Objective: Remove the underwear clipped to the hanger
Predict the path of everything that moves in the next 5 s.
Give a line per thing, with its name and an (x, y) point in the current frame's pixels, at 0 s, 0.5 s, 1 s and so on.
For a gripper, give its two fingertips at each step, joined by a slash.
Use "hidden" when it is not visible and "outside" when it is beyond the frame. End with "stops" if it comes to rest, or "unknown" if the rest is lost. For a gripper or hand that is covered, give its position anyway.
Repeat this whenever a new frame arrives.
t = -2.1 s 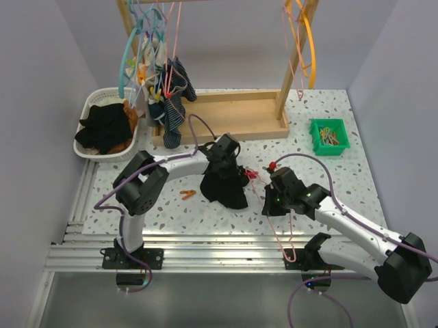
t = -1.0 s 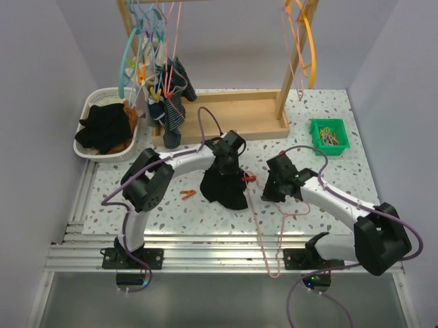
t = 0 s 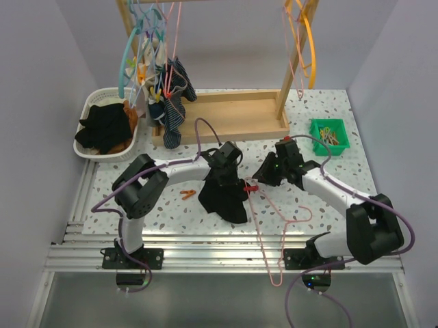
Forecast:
pink wire hanger: (273, 229) (273, 228) (272, 228) (269, 230) (268, 237) (261, 239) (252, 240) (249, 240) (255, 243) stops
red clothespin: (250, 188) (249, 188) (248, 188) (248, 189) (248, 193) (248, 195) (248, 196) (247, 196) stops
robot's left gripper: (237, 185)/(237, 185) (237, 185)/(237, 185) (237, 185)/(237, 185) (242, 181)/(242, 181) (246, 178)/(246, 178) (248, 181)/(248, 181) (249, 185)/(249, 185) stops
robot's right gripper: (253, 177)/(258, 180) (254, 184)/(262, 187) (253, 186)/(254, 186) (254, 183)/(255, 183) (253, 193)/(254, 193) (253, 194)/(254, 194) (253, 194)/(254, 194) (252, 195)/(253, 195) (252, 195)/(252, 195) (252, 197)/(252, 197) (250, 203)/(251, 203)

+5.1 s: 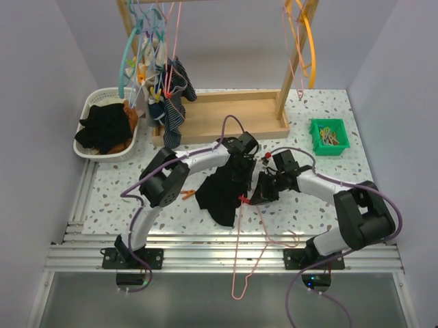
black underwear: (220, 195) (222, 197) (225, 200) (230, 199) (237, 196) (236, 196) stops
pink wire hanger: (255, 243) (264, 241) (268, 238) (276, 232) (287, 224) (286, 217) (285, 214) stops
red clothespin: (245, 200) (248, 199) (251, 195) (259, 188) (270, 178) (268, 176) (265, 176) (264, 175) (264, 175) hidden hidden
robot's left gripper: (249, 188)/(249, 188) (249, 171)/(249, 171) (247, 165)/(247, 165) (245, 170)/(245, 170) (234, 182)/(234, 182) (223, 164)/(223, 164) (211, 162)/(211, 162) (242, 160)/(242, 160) (253, 160)/(260, 164) (265, 170)/(272, 182) (265, 171)/(269, 181)
robot's right gripper: (250, 204)/(251, 204) (257, 215)/(257, 216) (258, 206)/(258, 206) (265, 186)/(266, 186) (274, 178)/(275, 178) (253, 174)/(254, 174) (236, 184)/(253, 179) (278, 178)/(299, 187) (275, 178)/(291, 195) (288, 172)/(302, 192) (293, 169)/(307, 189)

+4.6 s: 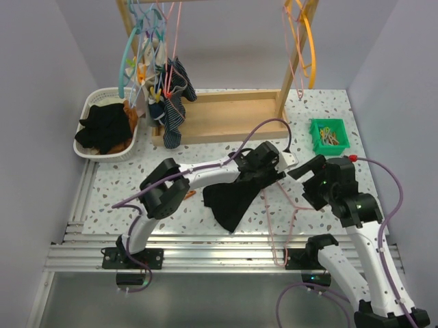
black underwear: (233, 195) (233, 195) (233, 195) (232, 194) (229, 189) (230, 187) (232, 188) (236, 190) (238, 189) stops
pink wire hanger: (284, 212) (284, 212) (284, 212) (283, 208) (274, 190) (264, 192) (271, 196) (285, 199) (295, 197) (298, 195) (303, 196)
red clothespin: hidden hidden hidden hidden (245, 148) (241, 147) (248, 150) (253, 152) (255, 153) (257, 154) (261, 155)
robot's left gripper: (265, 171)/(271, 183) (266, 169)/(269, 178) (270, 172)/(271, 175) (268, 171)/(268, 171) (252, 146)/(252, 146) (244, 138)/(245, 138) (247, 141)/(248, 141) (255, 145)/(256, 145) (255, 144)/(256, 144) (249, 136)/(263, 138) (245, 138)/(265, 132)
robot's right gripper: (290, 173)/(303, 193) (293, 171)/(307, 190) (294, 172)/(306, 189) (294, 172)/(306, 188) (294, 160)/(305, 178) (264, 162)/(279, 169) (249, 169)/(261, 169) (250, 168)/(258, 167) (256, 163)/(257, 163) (260, 166)/(260, 166) (266, 167)/(266, 167)

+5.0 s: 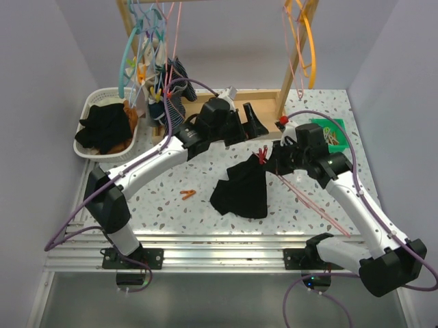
black underwear: (242, 189) (241, 198) (234, 212) (231, 215) (228, 217) (228, 218) (229, 218) (231, 215) stops
pink wire hanger: (303, 195) (296, 198) (283, 203) (279, 203) (276, 202) (275, 202) (277, 203) (283, 203) (291, 202) (294, 205) (276, 223)
red clothespin: (262, 154) (250, 165) (236, 178) (232, 180) (228, 182) (227, 186) (226, 171) (208, 172) (187, 177) (178, 179) (186, 179)
robot's left gripper: (246, 138)/(266, 131) (213, 147)/(227, 148) (220, 165)/(213, 176) (228, 168)/(220, 178) (237, 178)/(229, 186) (233, 182)/(230, 185) (230, 169)/(230, 170) (214, 157)/(215, 157) (172, 171)/(174, 170) (177, 175)/(179, 175) (181, 171)/(183, 171)
robot's right gripper: (265, 167)/(266, 167) (255, 176)/(256, 176) (243, 192)/(243, 192) (238, 197)/(238, 197) (236, 195)/(236, 195) (236, 194)/(236, 194) (237, 197)/(237, 196) (245, 186)/(245, 186) (248, 179)/(249, 179) (259, 183)/(259, 183) (265, 175)/(274, 174)

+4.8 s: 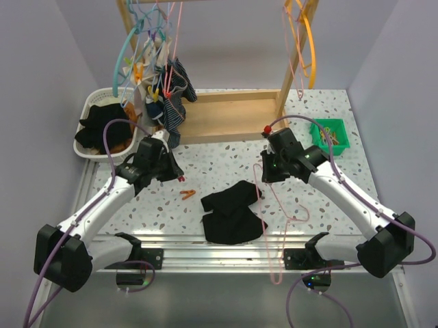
black underwear: (233, 214) (233, 215) (233, 215) (233, 215) (233, 217) (234, 218) (207, 202) (175, 182) (148, 162) (129, 140) (114, 122)
pink wire hanger: (277, 221) (275, 226) (273, 229) (273, 229) (271, 229) (271, 230) (270, 231) (267, 231) stops
red clothespin: (181, 178) (198, 181) (207, 184) (209, 178) hidden hidden hidden hidden (209, 178) stops
robot's left gripper: (179, 173)/(181, 173) (183, 172)/(185, 171) (206, 180)/(208, 181) (194, 175)/(215, 180) (222, 207)/(235, 224) (227, 215)/(227, 215) (224, 198)/(224, 198) (167, 170)/(168, 170) (120, 140)/(120, 140) (90, 86)/(90, 86) (113, 104)/(113, 104)
robot's right gripper: (263, 179)/(265, 179) (246, 185)/(261, 181) (252, 192)/(271, 190) (260, 199)/(282, 198) (264, 201)/(288, 201) (269, 200)/(292, 201) (271, 199)/(295, 200) (266, 195)/(287, 195) (259, 192)/(278, 191) (253, 191)/(271, 189) (251, 192)/(270, 191)

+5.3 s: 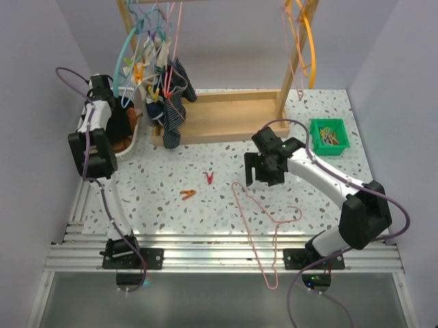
red clothespin: (209, 178) (209, 178) (209, 178) (213, 179) (218, 182) (254, 164) (292, 144) (324, 132) stops
robot's left gripper: (116, 111)/(119, 109) (100, 98)/(120, 84) (117, 128)/(140, 118) (102, 137)/(126, 123) (93, 137)/(119, 121) (96, 130)/(122, 116) (100, 129)/(126, 115) (101, 129)/(127, 115) (99, 135)/(124, 121) (94, 141)/(120, 126) (90, 143)/(116, 127)
robot's right gripper: (248, 185)/(268, 184) (242, 189)/(261, 186) (210, 175)/(229, 171) (204, 179)/(220, 175) (217, 179)/(219, 179) (298, 158)/(300, 159) (333, 123)/(337, 127) (305, 129)/(324, 140) (206, 198)/(221, 186) (193, 213)/(200, 193) (181, 204)/(185, 184)

